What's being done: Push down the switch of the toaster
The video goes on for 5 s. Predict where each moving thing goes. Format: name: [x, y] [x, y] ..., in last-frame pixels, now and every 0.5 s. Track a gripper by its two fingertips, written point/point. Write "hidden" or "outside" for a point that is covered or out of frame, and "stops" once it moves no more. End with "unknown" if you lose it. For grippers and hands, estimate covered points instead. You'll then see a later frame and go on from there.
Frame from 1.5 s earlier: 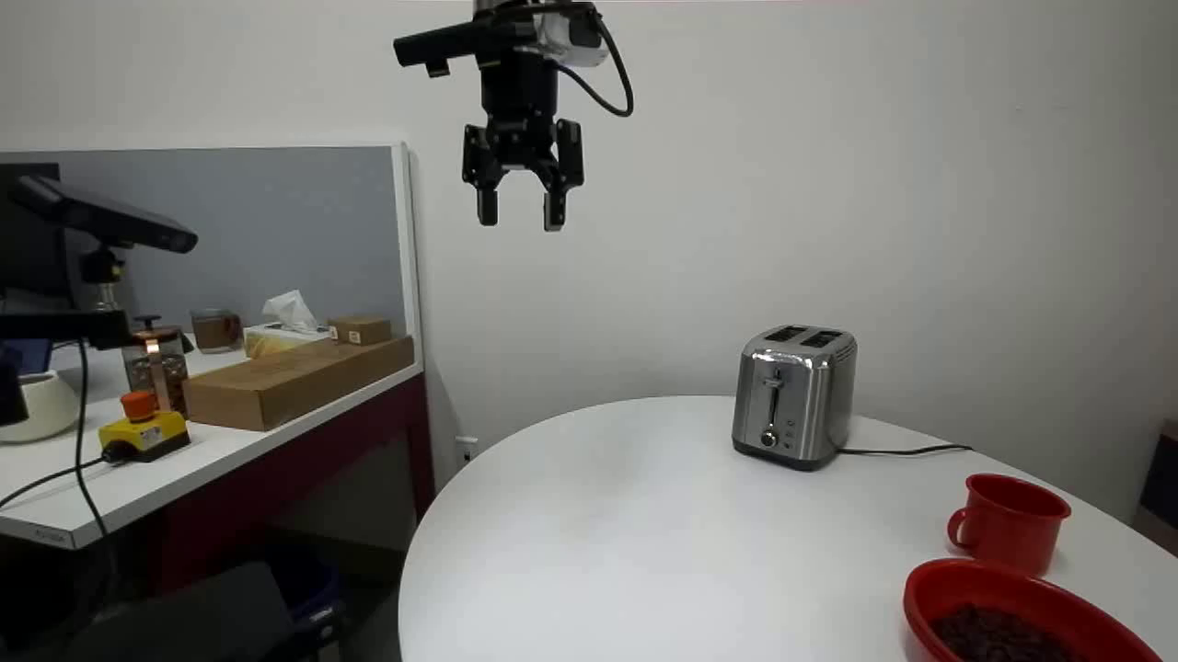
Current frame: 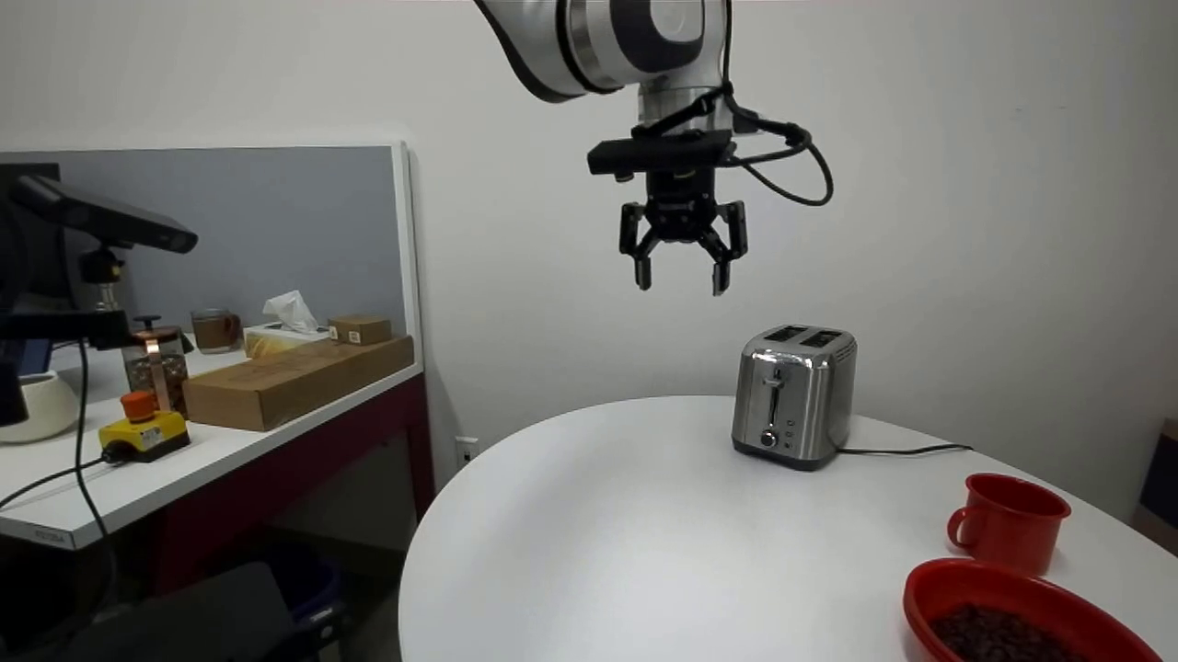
toaster lever switch: [773, 383] [773, 383] [773, 383] [773, 383] [773, 384] [772, 401] [770, 410] [769, 416] stops
black robot gripper: [644, 289]/[718, 294] [698, 309]/[751, 313] [751, 330]/[783, 332] [770, 352]/[783, 353] [773, 376]/[781, 376] [770, 395]/[779, 395] [759, 389]/[779, 393] [747, 376]/[780, 384] [734, 364]/[780, 376] [664, 307]/[722, 323] [630, 258]/[706, 269]

